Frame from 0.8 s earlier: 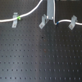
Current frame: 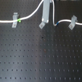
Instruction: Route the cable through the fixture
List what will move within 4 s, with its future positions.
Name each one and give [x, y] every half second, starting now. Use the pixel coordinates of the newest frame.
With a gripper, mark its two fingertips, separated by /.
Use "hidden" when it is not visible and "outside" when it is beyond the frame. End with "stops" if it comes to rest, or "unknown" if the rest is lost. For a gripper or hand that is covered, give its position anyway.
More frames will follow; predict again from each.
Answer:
white cable with colored tape: [41, 3] [46, 2] [46, 2] [45, 3] [44, 3] [42, 6] [40, 9] [43, 11] [39, 12]
robot gripper: [51, 2]/[52, 1] [50, 7]/[51, 6] [48, 9]/[50, 8] [47, 10]/[48, 9] [45, 11]/[46, 10] [41, 11]/[43, 10] [39, 11]/[40, 10] [41, 13]/[43, 12] [37, 13]/[39, 12]

